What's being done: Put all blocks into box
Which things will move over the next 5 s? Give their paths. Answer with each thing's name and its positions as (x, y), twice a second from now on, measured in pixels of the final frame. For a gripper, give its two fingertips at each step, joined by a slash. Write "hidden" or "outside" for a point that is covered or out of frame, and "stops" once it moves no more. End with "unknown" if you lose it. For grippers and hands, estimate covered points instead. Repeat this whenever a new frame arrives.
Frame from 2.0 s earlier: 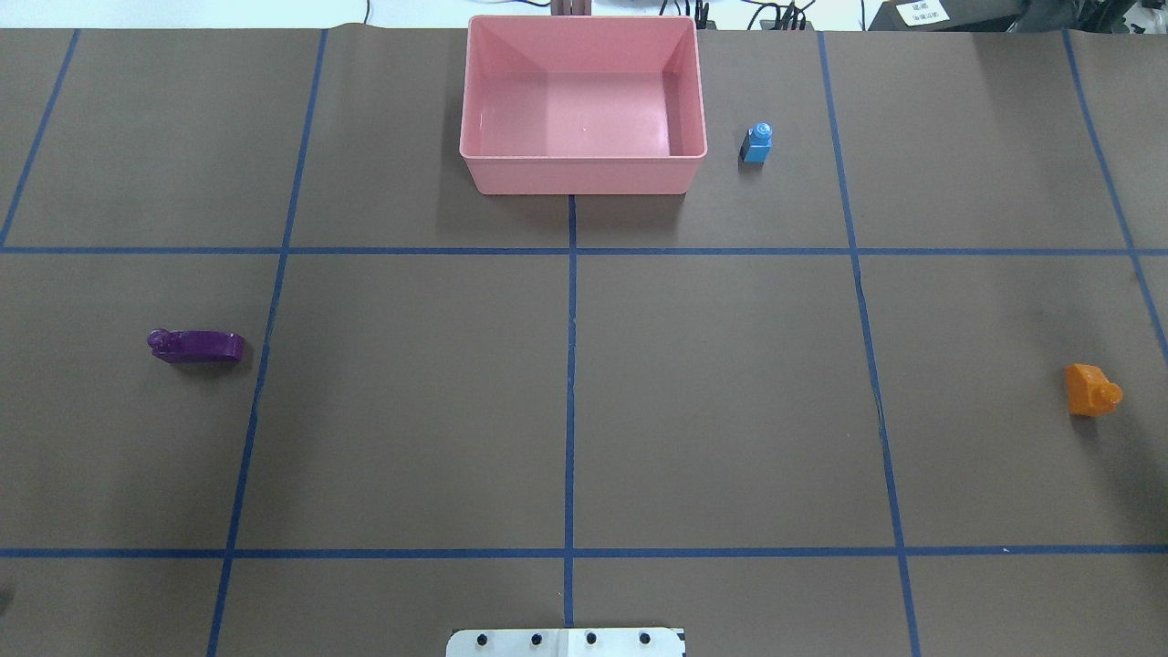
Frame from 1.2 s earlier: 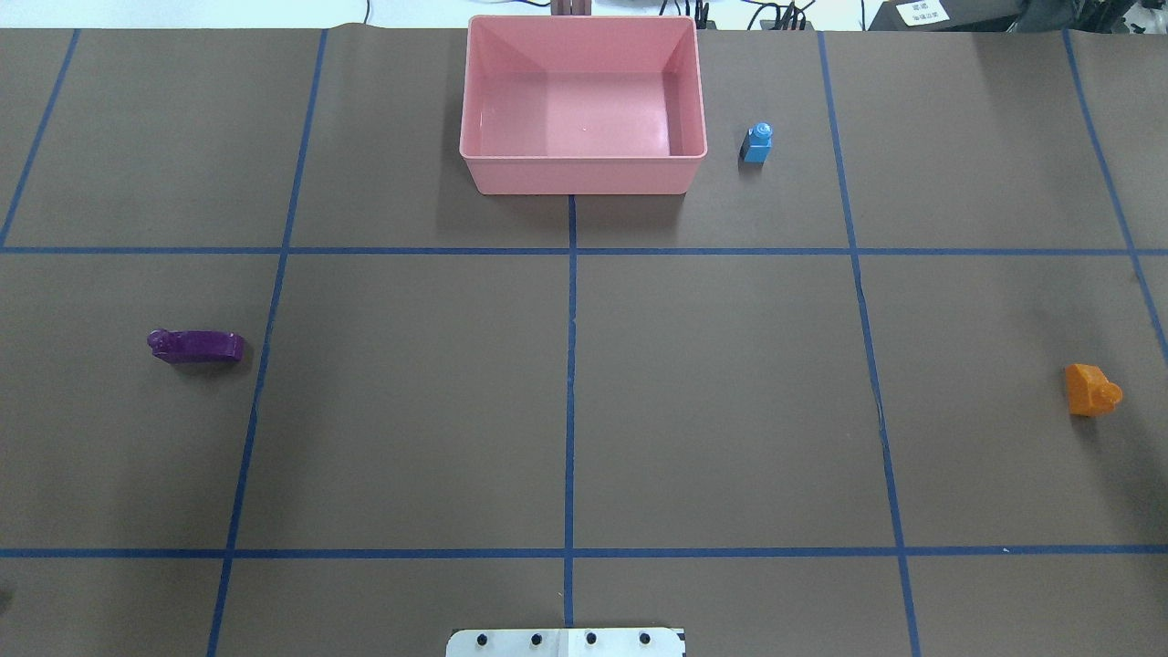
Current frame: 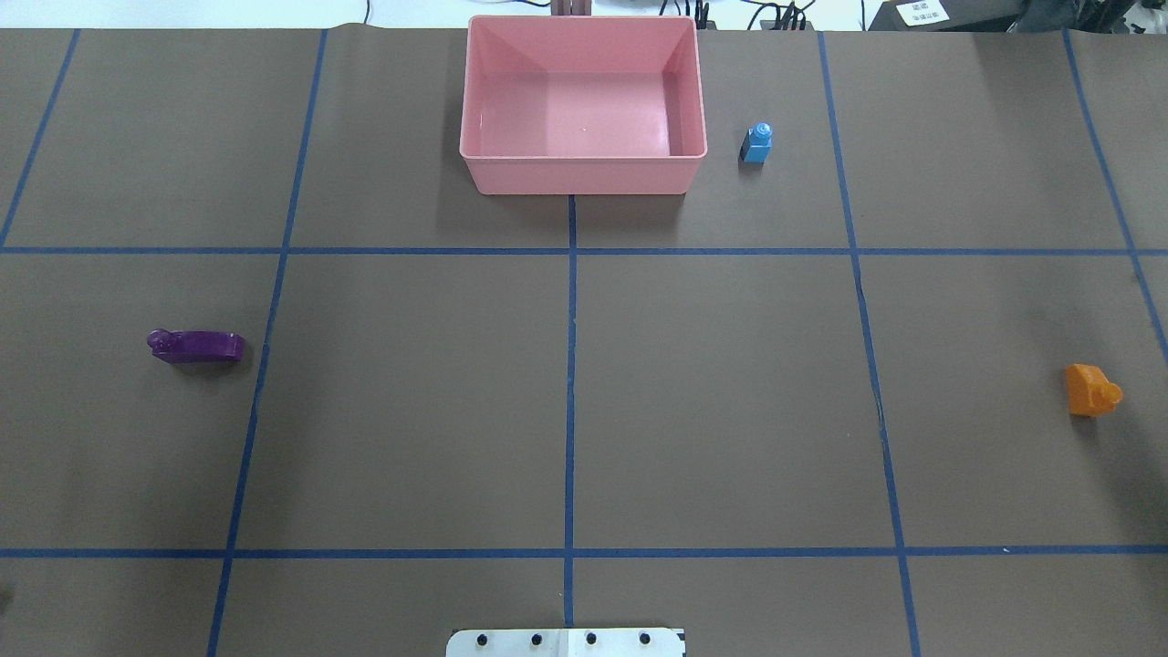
orange block: (1091, 389) (1091, 389) (1091, 389) (1091, 389) (1072, 373) (990, 308) (884, 208) (708, 74) (609, 60) (525, 130) (519, 135)
robot's left gripper: outside outside/(2, 308) outside/(24, 309) outside/(27, 311) outside/(34, 314) (15, 324)/(84, 305) (94, 335)/(163, 300) (159, 357)/(222, 314) (161, 356)/(218, 306) (168, 353)/(217, 301) (159, 359)/(205, 307)
robot's right gripper: outside (1126, 339)/outside (1088, 383)/(1146, 373) (1065, 385)/(1123, 375) (1049, 389)/(1091, 388) (1006, 350)/(1031, 353) (862, 209)/(887, 217) (686, 61)/(708, 75) (599, 44)/(619, 63) (582, 25)/(634, 67) outside/(681, 33)

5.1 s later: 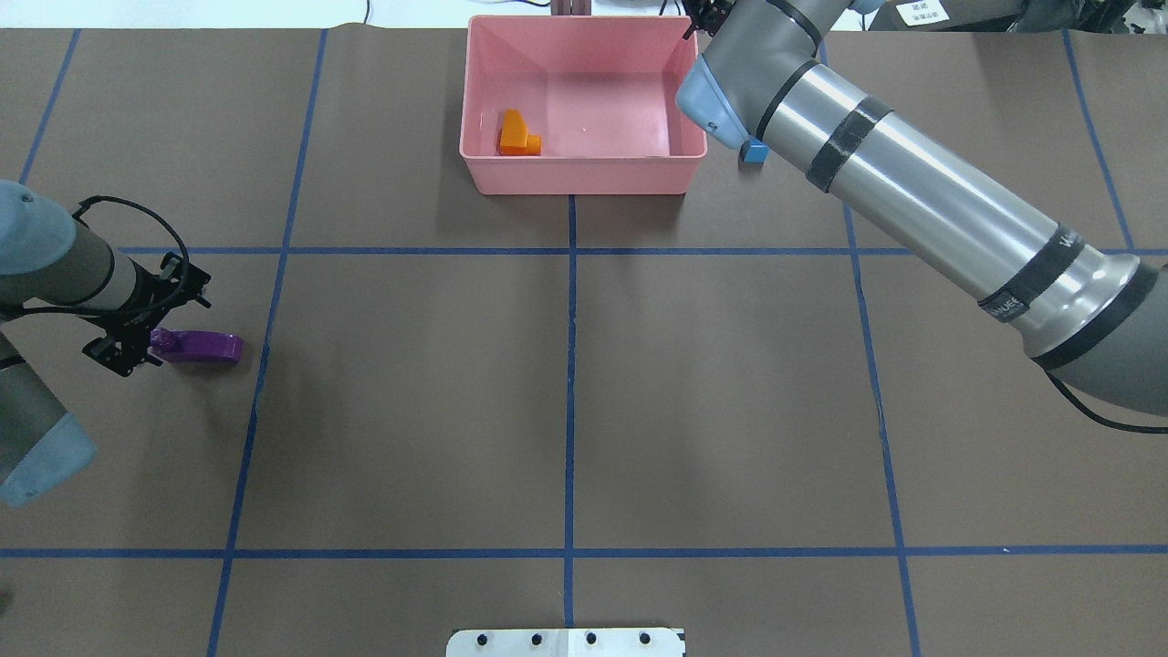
purple block: (195, 345) (196, 345) (222, 331) (295, 254) (369, 131) (432, 30) (476, 32) (521, 83) (564, 91) (580, 89) (580, 89)
small blue block: (756, 142) (756, 142) (756, 142) (756, 142) (756, 142) (756, 142) (757, 132) (759, 111) (707, 46) (620, 95) (588, 128)
robot's left gripper: (158, 360)/(204, 307) (162, 365)/(203, 315) (195, 344)/(211, 323) (275, 268)/(290, 246) (343, 139)/(357, 115) (402, 31)/(412, 6) (443, 21)/outside (470, 46)/(482, 17) (468, 51)/outside (320, 132)/(374, 73) (92, 282)/(172, 257)
robot's right gripper: outside/(682, 33) outside/(707, 33) outside/(788, 27) (736, 58)/(792, 83) (733, 97)/(787, 120) (731, 117)/(782, 137) (728, 131)/(771, 147) (741, 115)/(761, 123) (716, 13)/(738, 25) (605, 60)/(631, 76) (581, 105)/(644, 143)

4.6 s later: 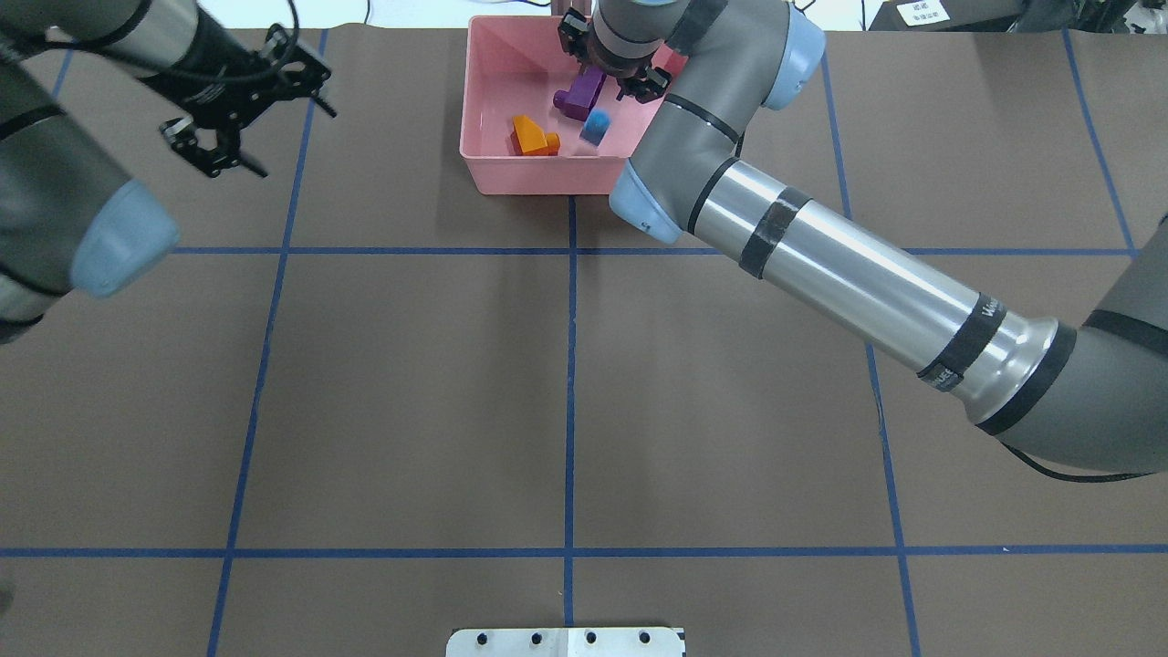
long blue block: hidden hidden hidden hidden hidden hidden hidden hidden hidden (85, 536) (207, 368)
robot's left gripper: (260, 173)/(322, 120) (55, 305)/(137, 291) outside outside outside outside outside outside outside (91, 546)/(100, 564) (216, 359)/(235, 365)
robot's right gripper: (586, 75)/(619, 95) (609, 122)/(674, 160) (800, 196)/(873, 225) (940, 266)/(1020, 281) (1041, 327)/(1120, 328) (1085, 365)/(1163, 360) (1102, 383)/outside (1147, 418)/outside outside outside outside

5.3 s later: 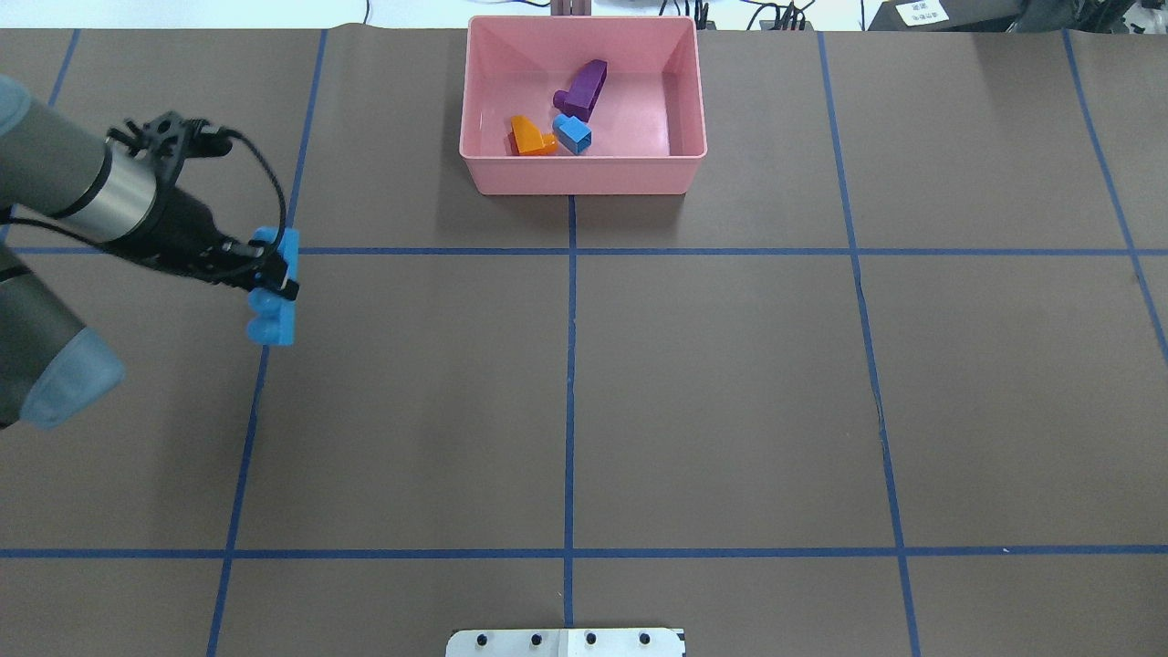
orange block: (531, 137) (531, 137) (531, 137) (531, 137) (523, 134) (504, 128) stops
long blue block: (274, 287) (395, 169) (493, 80) (530, 71) (563, 121) (604, 151) stops
green block: hidden hidden hidden hidden hidden hidden hidden (692, 78) (641, 98) (648, 95) (650, 95)
robot's left gripper: (319, 244)/(343, 241) (426, 140)/(452, 130) (483, 59)/(509, 47) (516, 57)/(539, 46) (511, 72)/(555, 54) (388, 82)/(452, 56) (165, 90)/(230, 82) outside/(32, 100) outside outside outside
robot's right gripper: outside outside outside outside outside (1030, 174)/(1053, 180) (780, 89)/(804, 97) (642, 92)/(665, 100) (610, 81)/(663, 105) (760, 97)/(824, 120) (1024, 194)/(1093, 197)

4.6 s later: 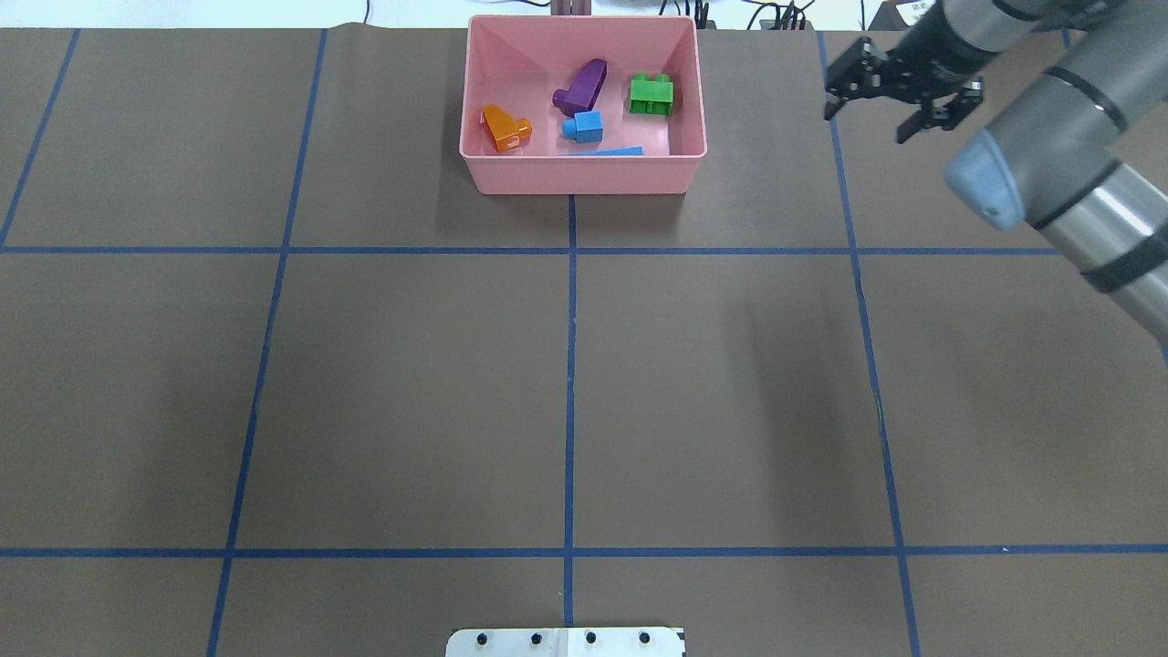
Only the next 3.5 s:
robot's right gripper: (822, 115)/(887, 134) (1090, 222)/(1160, 219) outside outside outside outside outside outside

